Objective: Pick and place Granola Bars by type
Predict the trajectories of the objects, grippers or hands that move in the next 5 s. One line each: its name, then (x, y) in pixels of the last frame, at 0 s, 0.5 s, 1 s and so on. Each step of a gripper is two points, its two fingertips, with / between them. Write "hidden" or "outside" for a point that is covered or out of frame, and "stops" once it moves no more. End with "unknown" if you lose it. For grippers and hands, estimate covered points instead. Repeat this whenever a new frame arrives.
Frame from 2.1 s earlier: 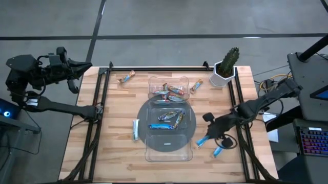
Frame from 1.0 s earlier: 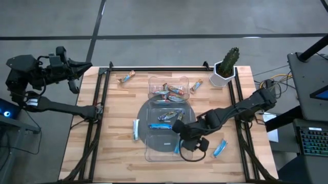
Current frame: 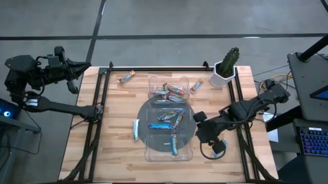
blue granola bar: (220, 148) (220, 148) (220, 148) (220, 148) (220, 148) (219, 148) (216, 150) (210, 150) (200, 146) (191, 142) (185, 141)
robot's right gripper: (200, 142)/(196, 136) (213, 147)/(209, 140) (221, 149)/(217, 143) (223, 151)/(219, 145) (223, 150)/(219, 145) (223, 148)/(219, 143) (220, 149)/(219, 147) (211, 151)/(210, 149) (202, 149)/(201, 147) (195, 137)/(194, 134) (187, 135)/(186, 133)

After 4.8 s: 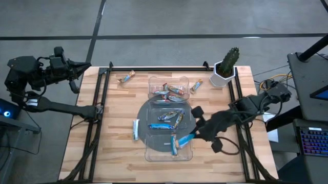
blue granola bar: (186, 140) (184, 142) (183, 144) (182, 146) (180, 146) stops
robot's left gripper: (101, 65)/(101, 65) (101, 65)/(101, 65) (101, 65)/(101, 65) (101, 65)/(101, 65) (101, 65)/(101, 65) (101, 65)/(101, 65) (101, 65)/(101, 65) (105, 65)/(105, 65) (113, 66)/(113, 66) (114, 69)/(114, 69) (113, 58)/(113, 58)
robot's right gripper: (191, 137)/(189, 135) (181, 134)/(180, 133) (182, 138)/(180, 137) (185, 140)/(184, 140) (188, 144)/(184, 143) (186, 142)/(182, 140) (184, 133)/(183, 132) (185, 113)/(185, 113) (197, 89)/(197, 89) (203, 77)/(203, 77) (203, 78)/(203, 78)

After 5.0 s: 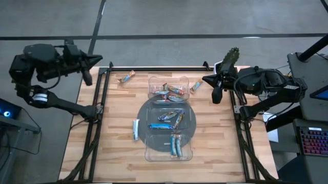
orange granola bar: (127, 77) (127, 77) (127, 77) (127, 77) (127, 77) (127, 77) (127, 77) (127, 77) (127, 77) (127, 73) (132, 66)
robot's left gripper: (113, 58)/(113, 58) (117, 55)/(117, 56) (116, 53)/(121, 58) (120, 60)/(125, 66) (122, 70)/(126, 76) (122, 72)/(126, 77) (124, 75)/(128, 80) (124, 78)/(128, 81) (125, 78)/(126, 79) (123, 74)/(125, 76) (128, 65)/(130, 66)

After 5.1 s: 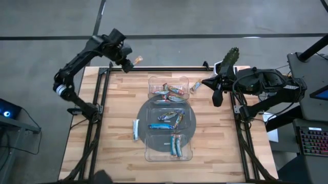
orange granola bar: (134, 64) (139, 60) (140, 69) (141, 78) (150, 95) (161, 112) (166, 125) (167, 133) (167, 141) (167, 146) (167, 149)
robot's left gripper: (129, 65)/(131, 67) (136, 61)/(137, 64) (132, 61)/(132, 64) (138, 77)/(137, 79) (148, 93)/(147, 95) (156, 112)/(156, 114) (162, 122)/(161, 124) (164, 131)/(163, 132) (165, 133)/(164, 134) (166, 139)/(165, 140) (168, 141)/(164, 144)
robot's right gripper: (202, 82)/(202, 82) (202, 84)/(202, 84) (202, 85)/(202, 85) (212, 85)/(212, 85) (223, 84)/(223, 83) (223, 88)/(223, 88) (223, 88)/(223, 88) (223, 88)/(223, 88) (223, 87)/(223, 87) (223, 85)/(223, 85) (223, 84)/(223, 84)

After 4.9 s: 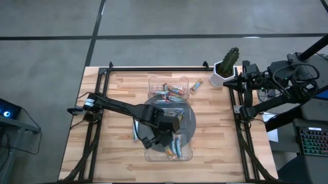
robot's left gripper: (167, 141)/(164, 143) (169, 136)/(165, 139) (161, 126)/(160, 126) (142, 120)/(141, 121) (137, 108)/(137, 109) (131, 95)/(131, 96) (130, 95)/(130, 95) (130, 95)/(130, 95) (130, 95)/(130, 95) (130, 95)/(130, 96) (124, 93)/(124, 94)
robot's right gripper: (223, 84)/(223, 84) (223, 83)/(223, 83) (223, 83)/(223, 83) (223, 81)/(223, 81) (219, 80)/(219, 80) (220, 70)/(220, 70) (224, 60)/(225, 59) (216, 53)/(217, 52) (204, 55)/(206, 55) (193, 62)/(196, 63) (200, 56)/(202, 57)

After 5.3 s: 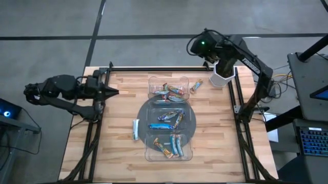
robot's right gripper: (201, 55)/(204, 57) (199, 68)/(205, 72) (195, 74)/(201, 79) (197, 77)/(202, 82) (197, 81)/(202, 86) (195, 82)/(200, 87) (193, 76)/(197, 81) (192, 76)/(197, 81) (191, 80)/(197, 83) (192, 80)/(198, 83) (195, 84)/(200, 87)

